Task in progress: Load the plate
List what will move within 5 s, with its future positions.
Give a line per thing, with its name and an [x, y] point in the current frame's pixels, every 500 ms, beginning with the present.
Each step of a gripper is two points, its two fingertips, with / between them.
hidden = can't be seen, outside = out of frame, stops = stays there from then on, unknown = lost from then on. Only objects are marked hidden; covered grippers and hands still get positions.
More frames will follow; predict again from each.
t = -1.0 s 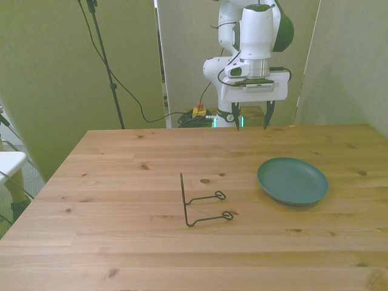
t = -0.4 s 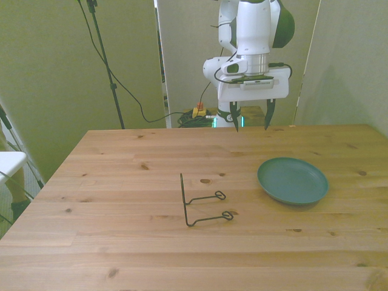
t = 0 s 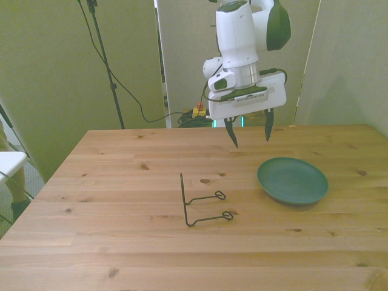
green plate: [293, 181] [293, 181] [293, 181] [293, 181] [293, 181] [294, 181] [297, 178] [295, 158] [268, 131] [221, 128] [179, 127]
robot gripper: [237, 147]/[267, 141] [237, 166]/[267, 156] [239, 180]/[269, 169] [244, 187]/[272, 177] [252, 189]/[269, 183] [261, 189]/[269, 187] [266, 184]/[269, 182] [265, 157]/[268, 153] [238, 118]/[242, 114] [195, 104]/[200, 100] [158, 95]/[166, 92]

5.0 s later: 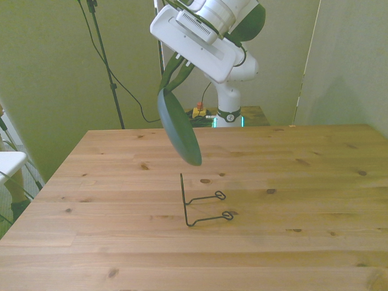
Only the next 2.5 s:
green plate: [179, 127] [178, 133] [181, 145] [185, 166] [193, 177] [194, 182]
robot gripper: [158, 95]/[166, 92] [159, 98]/[167, 95] [164, 108]/[172, 106] [169, 129]/[178, 127] [178, 142]/[187, 140] [179, 148]/[188, 146]

